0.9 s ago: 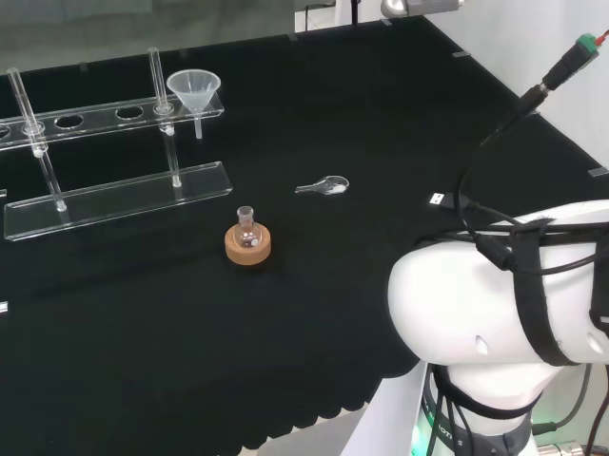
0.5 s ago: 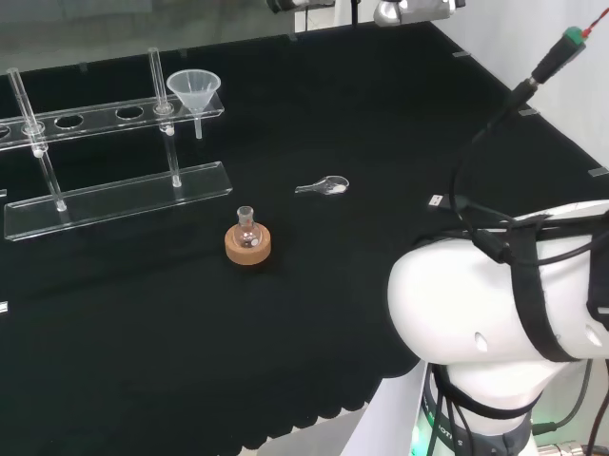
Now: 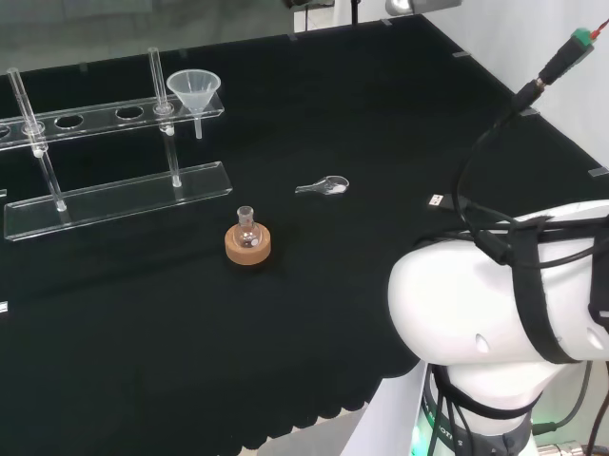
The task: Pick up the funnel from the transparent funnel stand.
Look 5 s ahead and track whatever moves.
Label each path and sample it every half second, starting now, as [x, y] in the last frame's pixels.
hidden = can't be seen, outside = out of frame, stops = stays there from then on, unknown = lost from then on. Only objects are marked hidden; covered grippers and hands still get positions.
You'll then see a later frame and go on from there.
robot's hand: outside outside outside outside outside outside [198, 4] [185, 17] [176, 33] [167, 53] [164, 66]

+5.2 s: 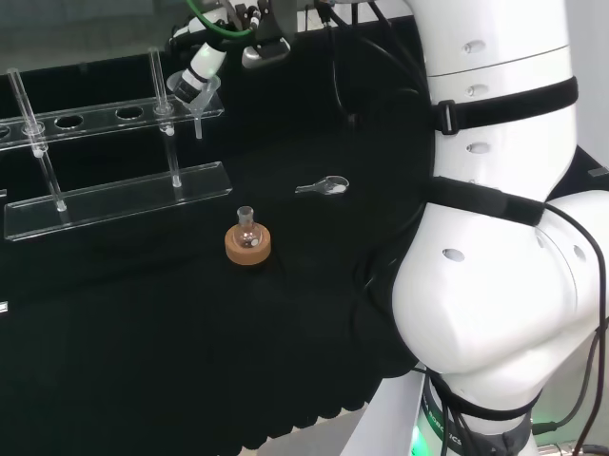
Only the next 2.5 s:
translucent plastic funnel: [194, 94] [194, 94] [194, 94] [194, 94] [195, 92] [191, 74]
robot's hand: [165, 70] [170, 76] [167, 80] [186, 95] [194, 94] [190, 72]

